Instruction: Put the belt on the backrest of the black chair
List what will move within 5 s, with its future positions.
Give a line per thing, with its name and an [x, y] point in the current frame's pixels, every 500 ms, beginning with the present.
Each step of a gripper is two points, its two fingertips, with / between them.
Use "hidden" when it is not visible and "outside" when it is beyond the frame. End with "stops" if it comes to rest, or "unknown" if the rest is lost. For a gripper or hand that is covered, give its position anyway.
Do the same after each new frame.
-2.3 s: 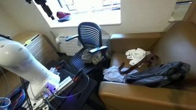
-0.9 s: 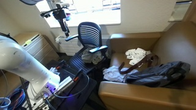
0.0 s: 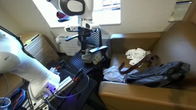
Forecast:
brown leather belt: [141, 63] [141, 63] [141, 63] [141, 63] [141, 63] [141, 63] [141, 63] [141, 63] [141, 64] [140, 64] [140, 58]
gripper: [85, 54]/[86, 49] [89, 54]/[92, 50] [105, 55]/[109, 49] [116, 64]/[122, 59] [116, 68]/[121, 62] [121, 73]/[124, 68] [121, 75]/[123, 69] [123, 79]/[122, 74] [122, 79]/[122, 75] [122, 76]/[122, 76] [127, 65]/[127, 65]

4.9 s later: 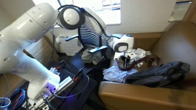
brown leather belt: [140, 62] [142, 48] [138, 41] [126, 35] [113, 29] [102, 24] [93, 20] [84, 16] [80, 19] [80, 24] [77, 19]
gripper: [124, 70]/[124, 70] [129, 50]/[129, 50] [125, 38]/[125, 38] [123, 30]/[123, 30] [107, 6]/[106, 6] outside outside outside [74, 16]/[74, 15] [62, 14]/[62, 14] [57, 2]/[57, 2]

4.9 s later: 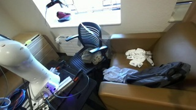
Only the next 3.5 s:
brown leather belt: [75, 19] [86, 17] [96, 15] [82, 10] [75, 11] [67, 13] [64, 20] [62, 25]
gripper: [54, 4]/[54, 4] outside outside outside [66, 8]/[65, 8] [55, 11]/[55, 11] [53, 21]/[53, 21] [52, 26]/[52, 25]

